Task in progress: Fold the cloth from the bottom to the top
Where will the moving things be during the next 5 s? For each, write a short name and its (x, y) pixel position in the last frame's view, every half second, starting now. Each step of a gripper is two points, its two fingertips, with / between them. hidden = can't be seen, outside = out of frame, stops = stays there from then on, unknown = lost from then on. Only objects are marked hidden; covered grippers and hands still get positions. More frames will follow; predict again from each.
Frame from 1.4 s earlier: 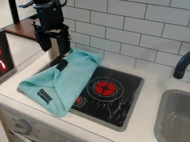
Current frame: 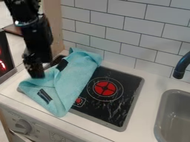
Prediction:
turquoise cloth: (63, 81) (63, 81) (63, 81) (63, 81) (63, 81) (63, 82) (63, 82) (68, 78) (72, 68) (73, 63) (78, 64)
black robot gripper: (38, 78)/(47, 62) (27, 91)/(39, 76) (22, 101)/(36, 86) (28, 101)/(41, 86) (33, 100)/(43, 88) (37, 99)/(43, 92) (39, 98)/(42, 94) (45, 88)/(48, 85) (56, 65)/(59, 62) (65, 54)/(67, 51) (73, 60)/(74, 57)

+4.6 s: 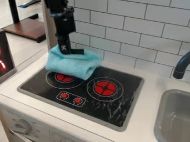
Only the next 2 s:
turquoise cloth: (73, 63) (80, 65) (81, 65) (80, 68) (80, 69)
black robot gripper: (66, 54)/(68, 51) (74, 62)/(76, 59) (77, 64)/(78, 60) (77, 61)/(78, 53) (77, 59)/(79, 48)

